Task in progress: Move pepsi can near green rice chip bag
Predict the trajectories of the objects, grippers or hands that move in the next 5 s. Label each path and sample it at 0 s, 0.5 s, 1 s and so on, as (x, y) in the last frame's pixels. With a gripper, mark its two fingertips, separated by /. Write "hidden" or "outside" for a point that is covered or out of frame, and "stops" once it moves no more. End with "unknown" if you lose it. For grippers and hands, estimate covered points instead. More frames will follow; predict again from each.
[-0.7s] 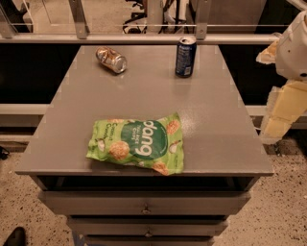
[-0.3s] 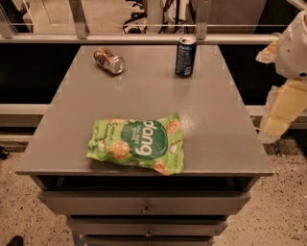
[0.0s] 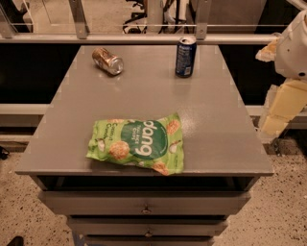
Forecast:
blue pepsi can: (186, 57) (186, 57) (186, 57) (186, 57) (186, 57) (186, 57) (185, 58) (185, 60) (194, 67) (205, 76) (205, 86)
robot gripper: (263, 139)/(257, 57) (232, 116)/(237, 52) (206, 98)/(221, 48) (192, 82)/(209, 42) (182, 68)/(197, 37) (174, 62)/(187, 38) (173, 60)/(182, 42) (176, 61)/(182, 46) (185, 69)/(191, 52) (197, 80)/(203, 61) (198, 90)/(203, 70)

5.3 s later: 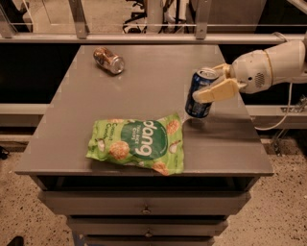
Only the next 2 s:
blue pepsi can: (201, 93) (193, 102) (189, 107) (198, 111) (201, 112)
robot gripper: (195, 97)/(200, 76) (186, 108)/(191, 85) (184, 115)/(188, 87) (195, 123)/(185, 84) (213, 125)/(201, 74)

